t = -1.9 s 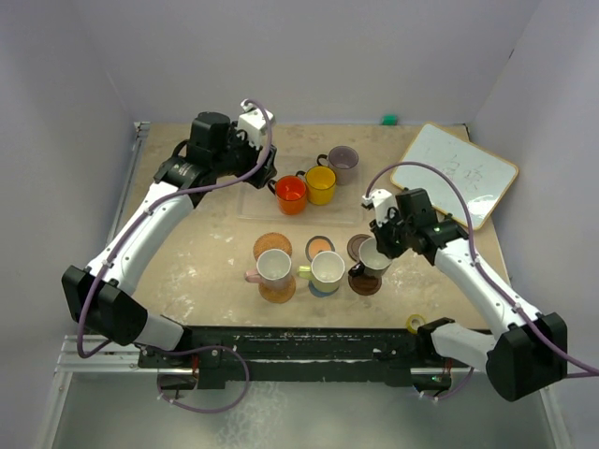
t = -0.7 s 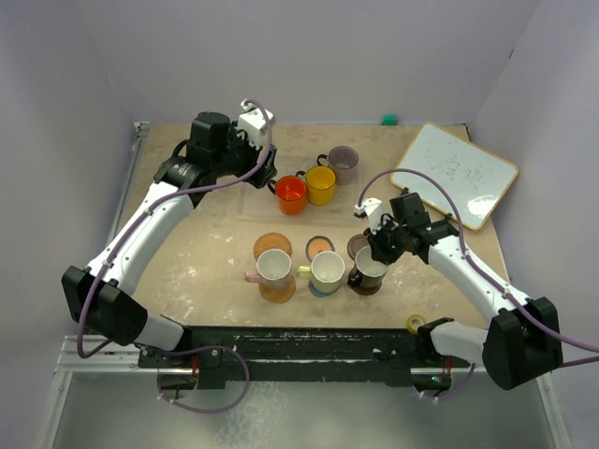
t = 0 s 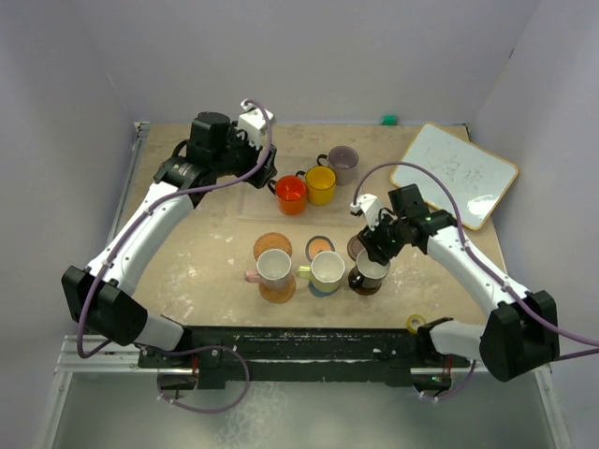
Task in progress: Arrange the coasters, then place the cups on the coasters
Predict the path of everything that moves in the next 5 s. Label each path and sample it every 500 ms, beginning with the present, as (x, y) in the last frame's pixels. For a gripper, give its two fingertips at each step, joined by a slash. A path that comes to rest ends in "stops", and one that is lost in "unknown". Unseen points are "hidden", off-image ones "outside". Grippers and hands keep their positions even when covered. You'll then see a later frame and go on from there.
robot's right gripper: (369, 258)/(379, 243) (366, 252)/(371, 241) (370, 251)/(372, 246) (373, 252)/(375, 248) (375, 253)/(376, 252) (377, 254)/(378, 253) (378, 258)/(384, 250) (373, 238)/(387, 221) (352, 189)/(372, 176) (344, 167)/(361, 160) (353, 155)/(367, 153)

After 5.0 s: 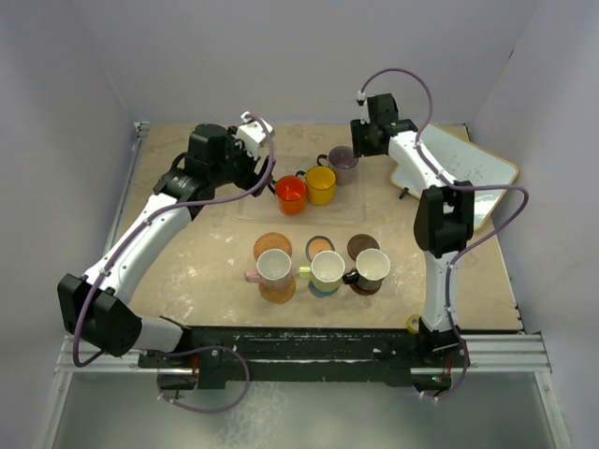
purple mug: (342, 165) (342, 165) (341, 165) (340, 165) (343, 161) (352, 144) (362, 142) (369, 193) (367, 220) (365, 229) (364, 234)
robot's right gripper: (354, 155)/(368, 153) (351, 159)/(360, 158) (352, 162)/(357, 162) (352, 163)/(355, 162) (354, 161)/(356, 160) (359, 150)/(361, 150) (380, 133)/(383, 133) (384, 191)/(387, 190) (380, 214)/(382, 214) (377, 222)/(378, 221) (375, 226)/(377, 225)

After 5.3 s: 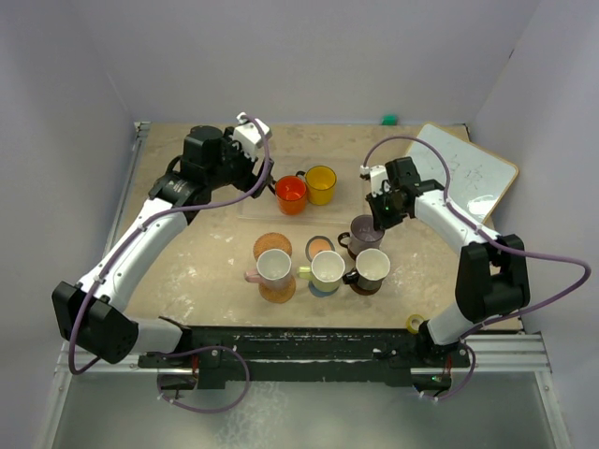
robot's right gripper: (375, 227)/(377, 226) (375, 229)/(377, 228) (375, 230)/(377, 229) (375, 230)/(377, 229) (375, 230)/(376, 229) (374, 231)/(376, 229) (373, 232)/(376, 230) (372, 233)/(378, 229) (372, 227)/(384, 219) (364, 193)/(382, 181) (334, 181)/(354, 169)

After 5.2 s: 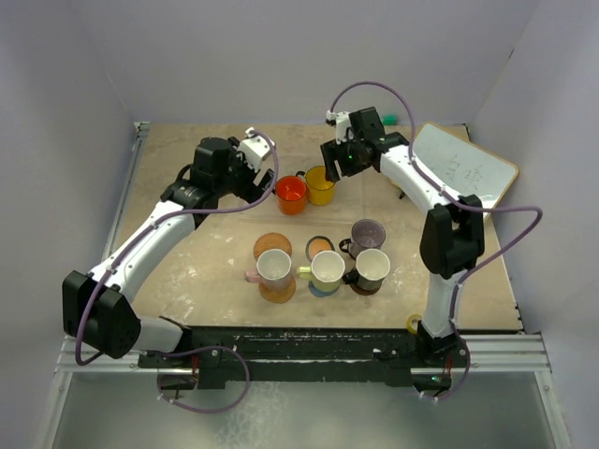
yellow mug with black handle: (319, 185) (319, 185) (322, 181) (326, 176) (331, 170) (330, 177) (327, 194) (322, 211) (319, 226) (319, 236) (318, 238)
robot's left gripper: (244, 166)/(267, 186) (245, 167)/(268, 188) (246, 167)/(268, 188) (246, 167)/(268, 188) (246, 168)/(269, 189) (244, 166)/(267, 187) (221, 159)/(249, 174) stops
robot's right gripper: (328, 178)/(346, 169) (332, 174)/(342, 171) (330, 182)/(336, 180) (331, 182)/(333, 182) (339, 176)/(341, 175) (353, 147)/(355, 146) (339, 177)/(340, 176) (324, 208)/(325, 207) (324, 219)/(325, 217) (327, 226)/(328, 225) (326, 227)/(327, 226)

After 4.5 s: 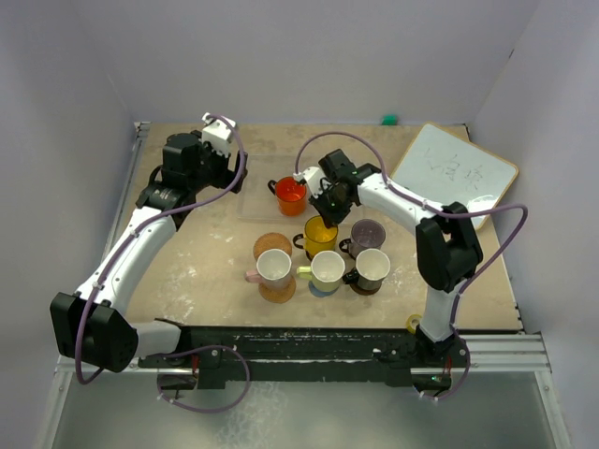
robot's right gripper: (327, 226)/(328, 225) (326, 227)/(327, 226) (326, 228)/(328, 227) (326, 228)/(327, 227) (327, 229)/(328, 228) (328, 230)/(329, 229) (328, 233)/(331, 230) (324, 237)/(335, 223) (323, 224)/(338, 204) (346, 218)/(367, 194) (377, 219)/(406, 198)

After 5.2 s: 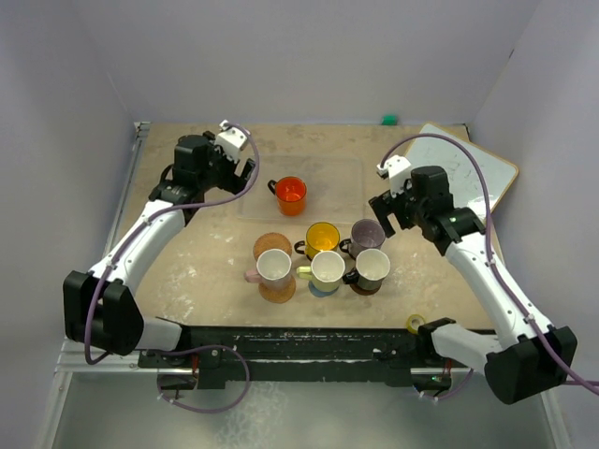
orange mug: (290, 195) (290, 195) (290, 195) (290, 195) (290, 195) (290, 196) (291, 197) (291, 199) (290, 196) (287, 184) (276, 197)
robot's left gripper: (222, 158)/(249, 176) (225, 149)/(250, 169) (243, 146)/(265, 167) (276, 160)/(289, 183) (287, 170)/(294, 188) (294, 176)/(297, 190) (297, 185)/(298, 193) (297, 189)/(297, 191) (295, 188)/(295, 190) (293, 167)/(294, 169) (275, 182)/(276, 184)

